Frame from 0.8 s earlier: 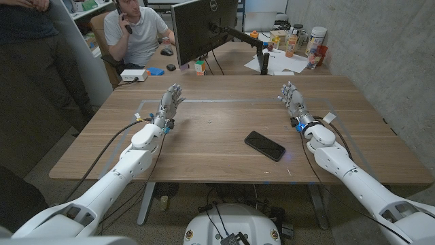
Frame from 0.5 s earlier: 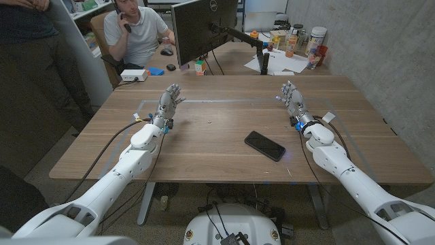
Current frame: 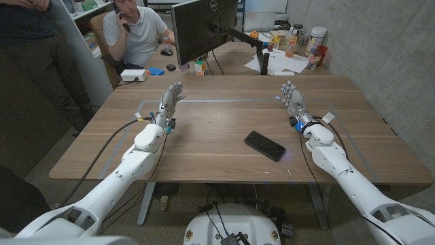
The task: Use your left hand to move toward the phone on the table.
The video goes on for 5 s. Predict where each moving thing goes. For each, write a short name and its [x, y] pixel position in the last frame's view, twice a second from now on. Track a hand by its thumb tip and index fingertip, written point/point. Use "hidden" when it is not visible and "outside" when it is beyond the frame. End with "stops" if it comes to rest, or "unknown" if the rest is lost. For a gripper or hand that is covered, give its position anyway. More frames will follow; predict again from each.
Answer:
left robot hand: [186, 96]/[182, 86] [196, 91]/[196, 80] [218, 92]/[220, 82] [241, 92]/[244, 83] [259, 101]/[261, 91] [274, 116]/[277, 105] [277, 130]/[282, 120] [278, 143]/[285, 134] [276, 149]/[283, 141] [273, 151]/[280, 142] [269, 153]/[277, 144]

